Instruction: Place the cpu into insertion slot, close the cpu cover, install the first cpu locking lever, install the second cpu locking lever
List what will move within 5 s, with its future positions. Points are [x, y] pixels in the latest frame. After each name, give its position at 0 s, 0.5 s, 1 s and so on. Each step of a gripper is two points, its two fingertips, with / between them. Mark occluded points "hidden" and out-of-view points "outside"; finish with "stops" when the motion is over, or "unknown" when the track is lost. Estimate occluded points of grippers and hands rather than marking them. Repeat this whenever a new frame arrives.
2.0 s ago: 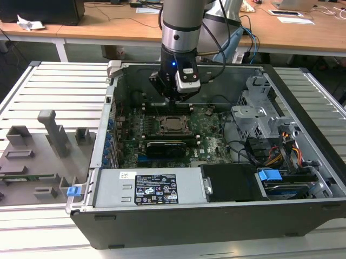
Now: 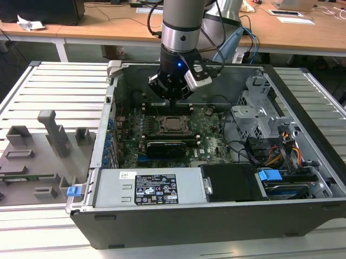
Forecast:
gripper: [172, 111]/[171, 111] [169, 111]/[168, 111] [166, 111]/[165, 111] [163, 111]/[163, 111] [161, 111]/[161, 111] [159, 111]/[159, 111] [158, 111]/[158, 111] [155, 111]/[155, 111] [154, 110]/[154, 110] stops

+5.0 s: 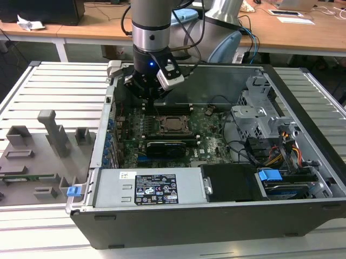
gripper: [151, 110]/[151, 110] [150, 110]/[149, 110] [149, 108]/[149, 108] [149, 107]/[148, 107] [149, 105]/[149, 105] [151, 105]/[151, 105] [153, 105]/[153, 105] [154, 105]/[154, 105] stops

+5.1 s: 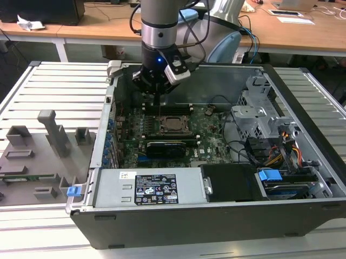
metal cpu locking lever: [160, 107] [163, 108] [165, 109] [168, 110] [171, 111] stops
gripper: [157, 105]/[157, 105] [158, 105]/[158, 105] [160, 106]/[160, 106] [162, 106]/[162, 106] [162, 106]/[162, 106] [163, 106]/[162, 106] [164, 107]/[164, 107] stops

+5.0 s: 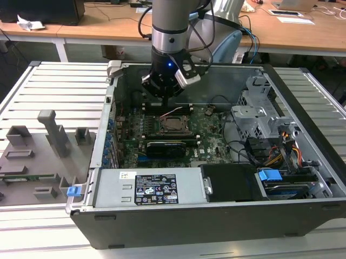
gripper: [165, 108]/[165, 108] [165, 108]/[165, 108] [166, 109]/[166, 109] [167, 110]/[167, 110] [168, 110]/[168, 110] [171, 110]/[170, 110] [171, 110]/[171, 110] [172, 110]/[172, 110] [173, 110]/[173, 110] stops

